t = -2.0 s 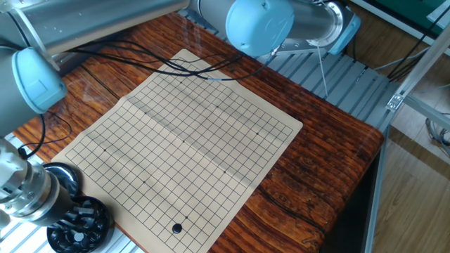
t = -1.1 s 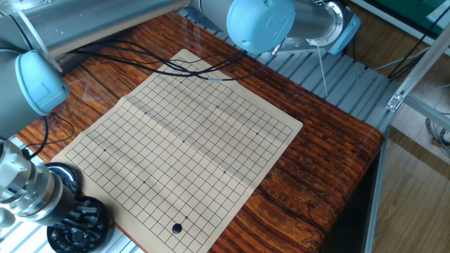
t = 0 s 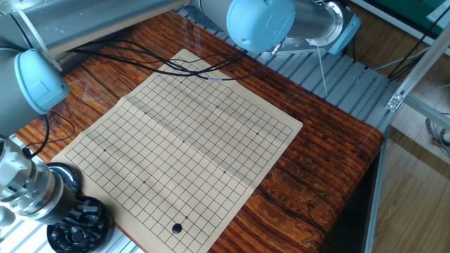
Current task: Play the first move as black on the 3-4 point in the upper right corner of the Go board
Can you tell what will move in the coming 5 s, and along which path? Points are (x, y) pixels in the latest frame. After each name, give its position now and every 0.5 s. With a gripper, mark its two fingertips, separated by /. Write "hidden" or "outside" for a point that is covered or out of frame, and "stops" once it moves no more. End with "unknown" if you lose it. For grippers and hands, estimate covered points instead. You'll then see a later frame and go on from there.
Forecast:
gripper: (97, 227)/(88, 228) (96, 227)/(89, 228) (96, 227)/(90, 228) (97, 227)/(91, 227) (97, 227)/(91, 227) (95, 223)/(89, 224) (92, 218)/(87, 218) (89, 218)/(82, 218) (90, 218)/(81, 218) (91, 219)/(82, 219) (93, 221)/(84, 221)

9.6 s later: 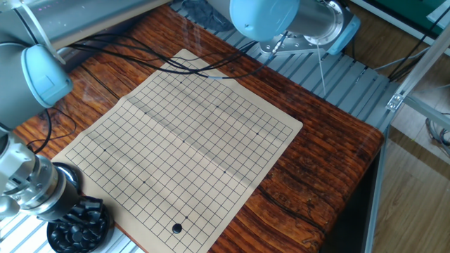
gripper: (99, 226)/(90, 227) (99, 225)/(91, 226) (101, 225)/(90, 226) (100, 227)/(89, 228) (99, 230)/(87, 231) (98, 232)/(86, 233) (96, 232)/(89, 233) (93, 230)/(90, 230) (88, 219)/(82, 220) (87, 212)/(78, 212) (90, 211)/(81, 211)

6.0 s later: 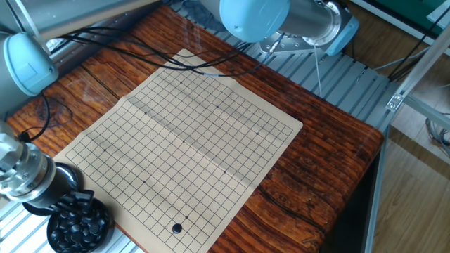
gripper: (93, 215)/(84, 215) (93, 216)/(84, 216) (92, 217)/(86, 217) (92, 217)/(86, 217) (92, 214)/(84, 214) (87, 214)/(80, 214) (82, 215)/(75, 214) (80, 215)/(71, 214) (82, 214)/(73, 213) stops

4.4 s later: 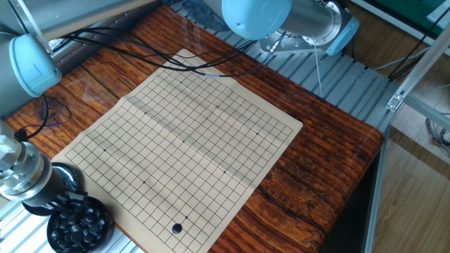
gripper: (84, 214)/(75, 213) (85, 214)/(76, 213) (83, 215)/(74, 214) (83, 216)/(76, 215) (83, 216)/(79, 215) (83, 215)/(80, 214) (84, 214)/(78, 213) (84, 215)/(76, 214) (88, 216)/(79, 215) (91, 216)/(82, 216) (94, 216)/(84, 216)

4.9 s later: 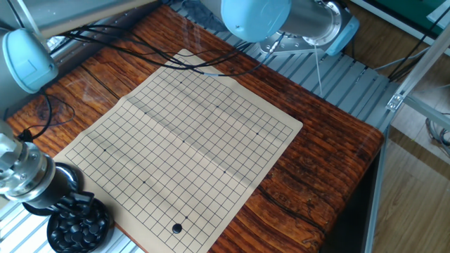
gripper: (93, 216)/(83, 216) (91, 217)/(82, 215) (84, 219)/(77, 215) (83, 221)/(77, 215) (86, 220)/(82, 213) (89, 215)/(84, 208) (91, 220)/(85, 213) (91, 227)/(86, 220) (100, 224)/(94, 217) (102, 218)/(96, 212) (103, 217)/(96, 211)

